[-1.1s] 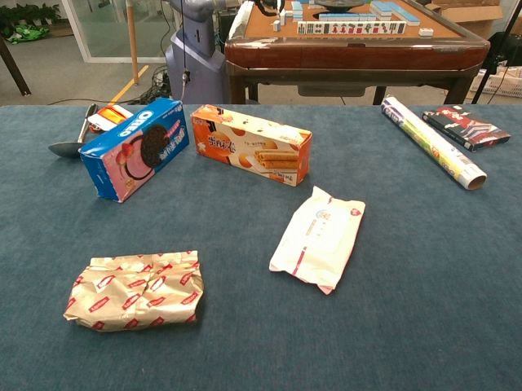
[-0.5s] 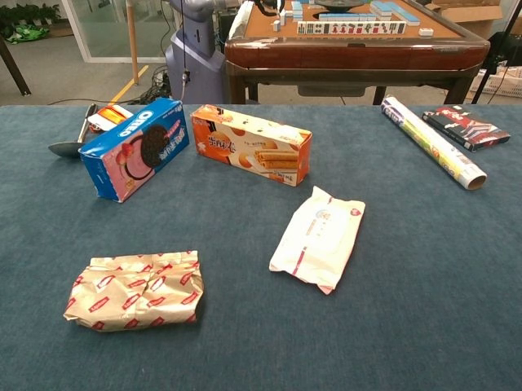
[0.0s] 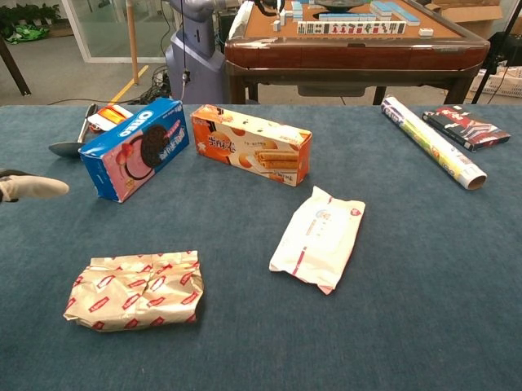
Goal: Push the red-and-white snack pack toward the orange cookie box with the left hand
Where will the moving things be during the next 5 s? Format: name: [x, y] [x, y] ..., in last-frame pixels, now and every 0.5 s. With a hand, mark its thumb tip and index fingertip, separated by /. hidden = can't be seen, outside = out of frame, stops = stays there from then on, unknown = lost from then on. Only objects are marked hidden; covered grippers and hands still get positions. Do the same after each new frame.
red-and-white snack pack: [135, 292] [135, 292] [136, 291] [143, 287] [167, 266] [192, 248] [204, 239] [204, 240] [204, 237] [207, 217] [208, 199]
left robot hand: [0, 322]/[69, 189] [50, 335]/[132, 217] [82, 331]/[157, 227] [101, 323]/[172, 224] [128, 293]/[191, 199] [154, 269]/[211, 184] [168, 262]/[222, 177] [175, 274]/[233, 186] [196, 263]/[246, 181] [205, 235]/[245, 154] [207, 211]/[247, 131]

